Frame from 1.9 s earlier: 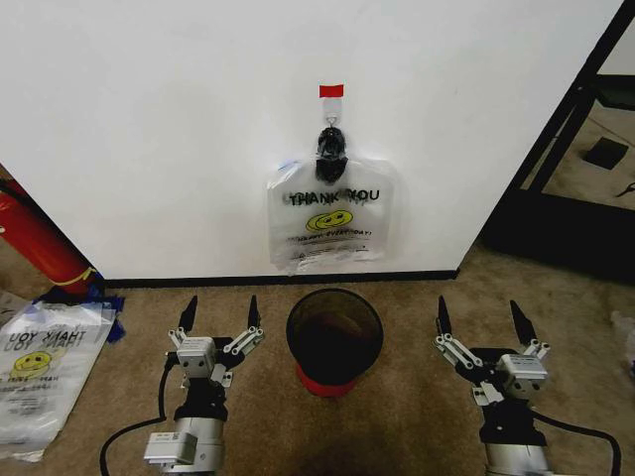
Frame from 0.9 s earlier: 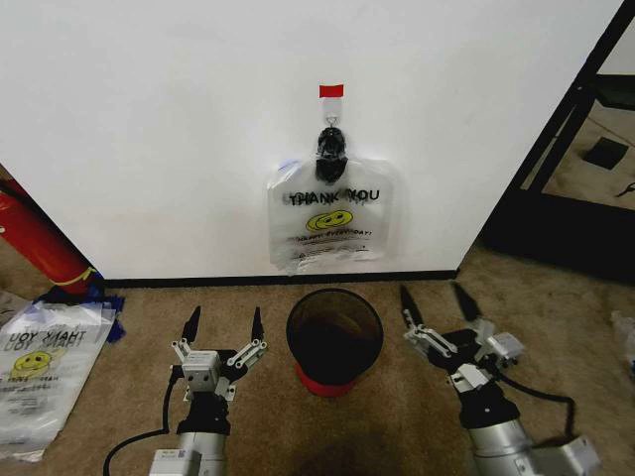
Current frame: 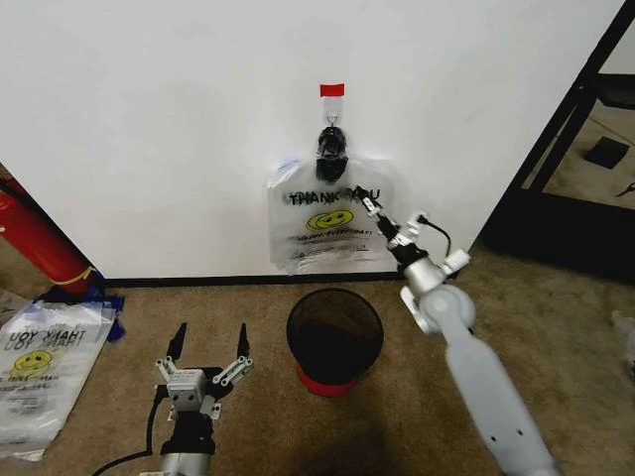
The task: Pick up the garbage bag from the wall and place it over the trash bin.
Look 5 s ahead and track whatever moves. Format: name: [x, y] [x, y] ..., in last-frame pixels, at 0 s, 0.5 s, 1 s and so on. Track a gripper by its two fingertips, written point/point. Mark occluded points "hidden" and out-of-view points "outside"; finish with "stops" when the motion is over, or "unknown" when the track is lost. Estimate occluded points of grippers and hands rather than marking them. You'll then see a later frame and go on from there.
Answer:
clear plastic smiley bag with blue handles: [331, 212] [331, 212] [331, 212] [331, 212] [331, 212] [331, 212] [331, 212] [330, 215] [328, 220] [324, 226] [333, 239]
robot's left gripper: [188, 326]/[242, 325] [177, 328]/[232, 324] [172, 328]/[228, 323] [173, 328]/[228, 323] [172, 330]/[229, 324] [171, 329]/[228, 323] [172, 328]/[229, 321] [182, 325]/[238, 320] [190, 322]/[245, 318] [193, 320]/[247, 315] [200, 319]/[253, 315]
robot's right gripper: [372, 199]/[363, 190] [351, 186]/[340, 178] [342, 179]/[329, 171] [336, 170]/[323, 162] [334, 166]/[326, 159] [333, 162]/[332, 161] [335, 169]/[335, 169] [332, 216]/[332, 216] [328, 252]/[328, 252] [327, 290]/[327, 290] [336, 323]/[335, 323]

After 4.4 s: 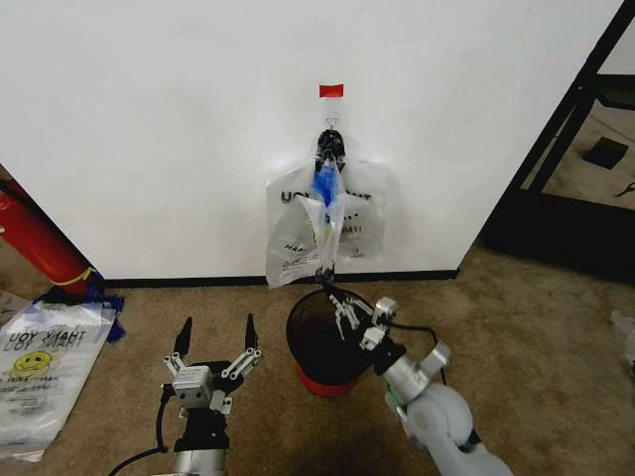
clear plastic smiley bag with blue handles: [322, 224] [331, 236] [340, 250] [339, 255] [336, 259] [334, 260] [334, 250] [340, 243] [349, 239] [356, 235] [363, 233]
robot's left gripper: [193, 320]/[247, 315] [200, 319]/[253, 315] [202, 318]/[255, 314] [205, 318]/[258, 315] [211, 318]/[263, 315] [212, 317]/[263, 314] [215, 314]/[266, 312] [264, 285]/[315, 298] [297, 276]/[340, 286] [293, 251]/[331, 255] [311, 247]/[331, 248]
robot's right gripper: [326, 285]/[326, 285] [334, 318]/[334, 318] [343, 340]/[343, 340] [340, 352]/[340, 352] [335, 359]/[335, 359] [339, 375]/[339, 375] [340, 361]/[340, 361] [372, 303]/[372, 303] [403, 298]/[403, 298] [409, 297]/[409, 297] [418, 294]/[418, 294]

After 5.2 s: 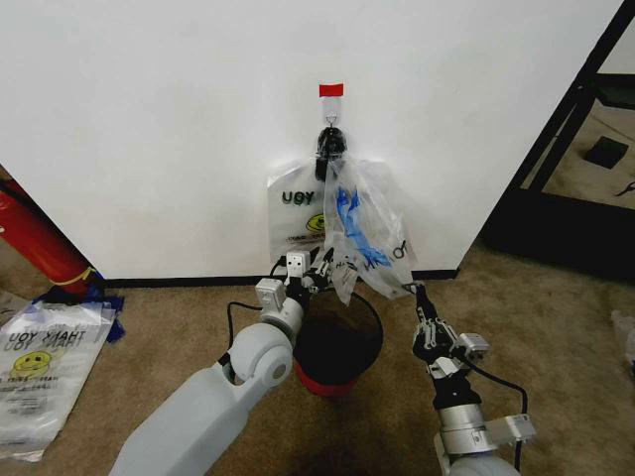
clear plastic smiley bag with blue handles: [366, 233] [355, 234] [338, 235] [329, 234] [327, 232] [326, 232] [325, 232] [325, 231] [326, 231] [334, 231] [341, 233]
robot's left gripper: [319, 250]/[331, 250] [324, 242]/[325, 242] [319, 246]/[319, 246] [321, 248]/[321, 248] [312, 249]/[312, 249] [312, 246]/[312, 246] [309, 247]/[310, 247] [308, 248]/[308, 248] [307, 248]/[307, 248] [299, 246]/[300, 246] [260, 239]/[283, 242]
robot's right gripper: [419, 294]/[419, 294] [425, 297]/[424, 297] [430, 290]/[404, 297] [440, 267]/[401, 271] [423, 248]/[387, 257] [380, 234]/[353, 259] [356, 234]/[336, 254] [348, 237]/[331, 253] [340, 241]/[338, 243] [366, 229]/[366, 230] [380, 226]/[380, 226]

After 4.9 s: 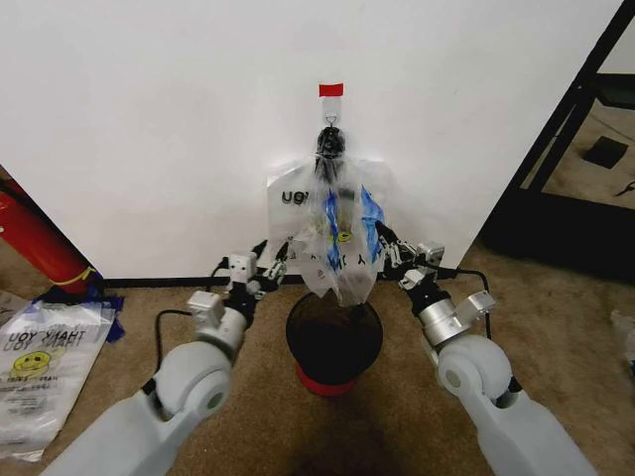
clear plastic smiley bag with blue handles: [340, 233] [344, 232] [347, 232] [350, 231] [350, 231] [350, 232] [347, 236] [345, 247] [345, 267] [346, 254] [338, 250]
robot's left gripper: [271, 243]/[288, 246] [297, 244]/[336, 249] [338, 248]/[374, 256] [342, 239]/[365, 245] [346, 235]/[366, 241] [343, 237]/[343, 237] [325, 238]/[325, 238] [310, 264]/[310, 264] [304, 280]/[304, 280] [294, 249]/[294, 249] [263, 256]/[263, 256]
robot's right gripper: [378, 225]/[378, 225] [385, 232]/[385, 232] [394, 233]/[394, 233] [398, 233]/[398, 233] [398, 235]/[397, 235] [398, 232]/[398, 232] [401, 242]/[401, 242] [398, 262]/[398, 262] [402, 267]/[402, 267] [421, 228]/[421, 228] [412, 226]/[412, 226]

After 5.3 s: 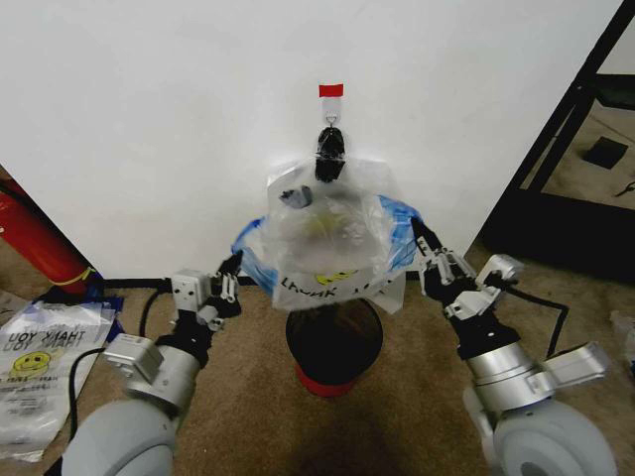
clear plastic smiley bag with blue handles: [332, 247] [332, 251] [336, 256] [348, 284] [340, 308] [336, 329] [339, 333] [339, 337] [336, 342] [334, 347] [333, 350]
robot's left gripper: [238, 254]/[239, 254] [236, 233]/[237, 233] [250, 235]/[250, 235] [276, 261]/[276, 261] [281, 291]/[281, 291] [278, 309]/[278, 309] [263, 327]/[263, 327] [265, 343]/[265, 343] [264, 349]/[265, 349] [261, 358]/[261, 358] [260, 370]/[260, 371]
robot's right gripper: [416, 223]/[416, 223] [425, 232]/[425, 232] [438, 230]/[437, 230] [420, 245]/[420, 245] [389, 297]/[389, 297] [378, 325]/[378, 325] [401, 345]/[401, 345] [406, 358]/[406, 358] [404, 358]/[404, 358] [406, 365]/[406, 365] [399, 361]/[399, 360]

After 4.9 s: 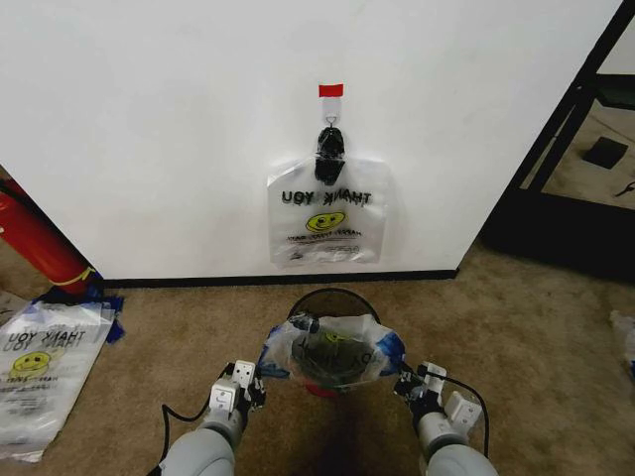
clear plastic smiley bag with blue handles: [332, 350] [333, 350] [333, 350] [333, 350] [333, 350] [333, 350] [333, 350] [333, 349] [335, 344] [338, 339] [339, 335]
robot's left gripper: [259, 369]/[259, 369] [262, 365]/[262, 365] [259, 356]/[262, 356] [246, 357]/[271, 362] [252, 333]/[293, 345] [267, 329]/[297, 345] [279, 329]/[295, 339] [286, 332]/[286, 333] [286, 320]/[286, 320] [286, 310]/[286, 310] [289, 303]/[289, 303]
robot's right gripper: [401, 363]/[401, 363] [403, 358]/[403, 358] [401, 352]/[401, 352] [426, 365]/[408, 363] [428, 337]/[386, 350] [402, 322]/[371, 352] [377, 325]/[357, 350] [370, 333]/[364, 339] [375, 323]/[375, 324] [380, 310]/[380, 311] [385, 303]/[385, 303]

